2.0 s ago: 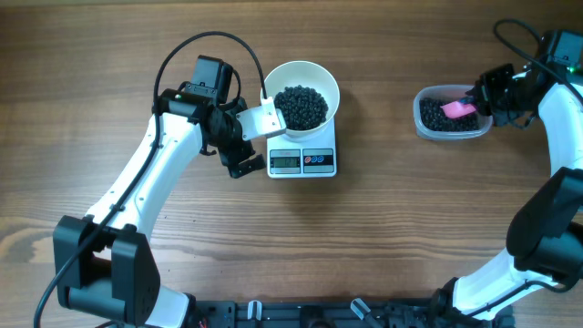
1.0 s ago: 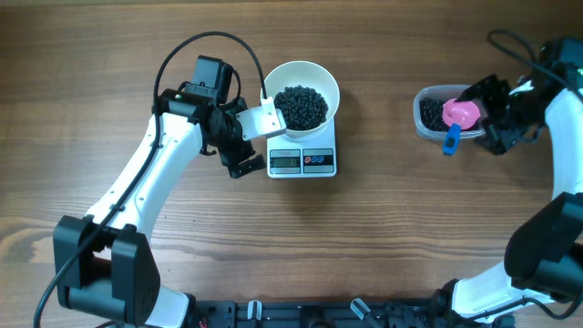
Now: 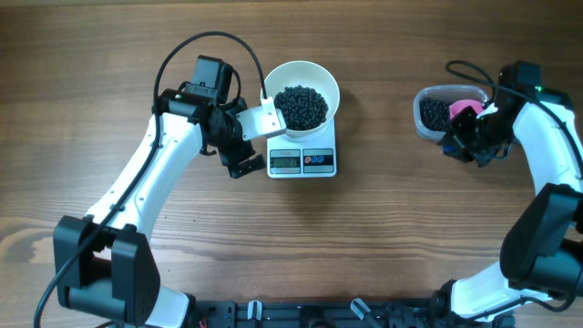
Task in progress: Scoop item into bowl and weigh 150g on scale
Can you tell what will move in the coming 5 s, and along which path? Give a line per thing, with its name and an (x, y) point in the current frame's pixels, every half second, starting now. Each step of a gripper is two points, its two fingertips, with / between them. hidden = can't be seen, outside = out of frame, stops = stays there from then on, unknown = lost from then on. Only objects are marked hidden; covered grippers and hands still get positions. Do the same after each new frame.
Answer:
pink scoop with blue handle: (463, 118) (455, 114) (456, 115) (461, 116) (463, 109) (490, 75) (491, 73) (464, 99) (457, 108) (461, 108) (462, 107)
robot's right gripper: (441, 143)/(446, 149) (447, 124)/(455, 132) (454, 121)/(473, 144) (434, 140)/(437, 145) (432, 141)/(434, 144) (464, 115)/(466, 117) (480, 111)/(483, 113) (455, 132)/(457, 134) (456, 136)/(458, 137) (460, 133)/(463, 134) (465, 106)/(467, 108)

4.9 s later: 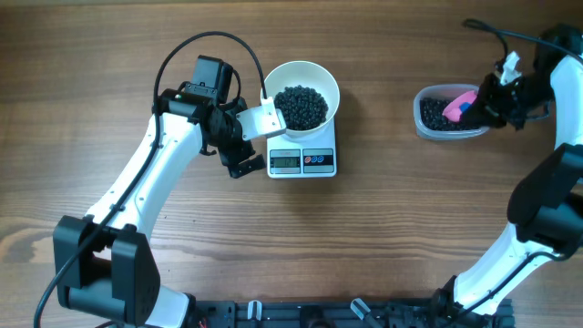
pink scoop with blue handle: (462, 107) (463, 108) (464, 108) (463, 108) (463, 108) (463, 111) (466, 108) (455, 107) (445, 107) (448, 103) (452, 93)
robot's right gripper: (463, 117)/(466, 118) (467, 96)/(471, 99) (474, 97)/(483, 104) (480, 95)/(482, 97) (480, 96)/(481, 97) (480, 98)/(481, 99) (479, 95)/(480, 95) (446, 93)/(447, 93) (443, 94)/(443, 94) (474, 97)/(475, 97) (484, 90)/(485, 90)

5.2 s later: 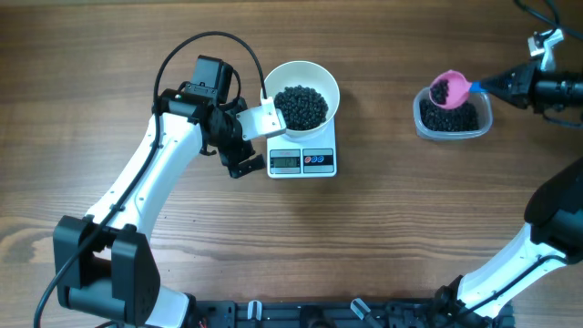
pink scoop with blue handle: (453, 89) (417, 76) (382, 63) (371, 56) (366, 51) (366, 25) (364, 6) (346, 25) (326, 46) (319, 37) (311, 29)
robot's right gripper: (481, 84)/(482, 84) (452, 57)/(452, 57) (410, 53)/(410, 53) (387, 53)/(388, 53) (390, 46)/(390, 46) (393, 16)/(393, 16) outside (337, 46)/(337, 46) (346, 38)/(346, 38) (343, 33)/(344, 33) (330, 40)/(330, 40)

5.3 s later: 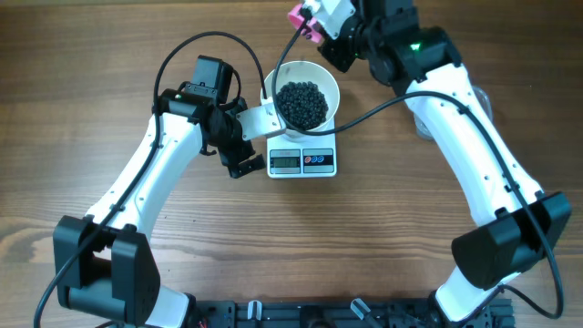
pink scoop with blue handle: (306, 24) (305, 44) (305, 62) (333, 72) (399, 91) (440, 104) (445, 108) (437, 108) (455, 106) (392, 76) (329, 46)
robot's right gripper: (317, 26)/(317, 25) (312, 58)/(312, 57) (317, 58)/(318, 58) (329, 51)/(329, 51) (415, 65)/(416, 65) (474, 91)/(474, 92) (452, 92)/(453, 93) (445, 96)/(445, 97) (473, 95)/(473, 96) (469, 59)/(469, 59) (359, 32)/(360, 31)

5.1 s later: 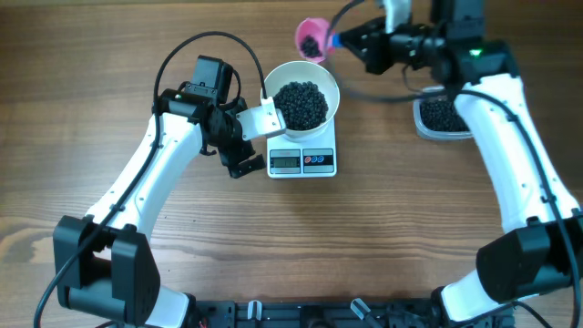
pink scoop with blue handle: (317, 40) (310, 36) (313, 30) (311, 30) (310, 31) (310, 30) (314, 28) (315, 27) (315, 27) (315, 28) (310, 34)
robot's right gripper: (338, 39)/(339, 38) (331, 32)/(332, 31) stops

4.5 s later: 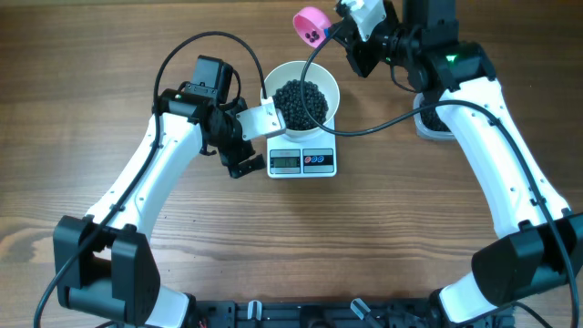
pink scoop with blue handle: (315, 28) (310, 34) (301, 53) (303, 70) (312, 77) (313, 83) (309, 87) (305, 89) (307, 93) (303, 87) (300, 71)
robot's right gripper: (332, 31)/(333, 30) (331, 32)/(332, 31) (319, 50)/(319, 50) (321, 63)/(321, 63) (325, 69)/(325, 69) (326, 74)/(327, 74) (324, 79)/(325, 78) (318, 82)/(318, 82) (320, 89)/(320, 89) (315, 79)/(316, 78) (321, 62)/(322, 62)

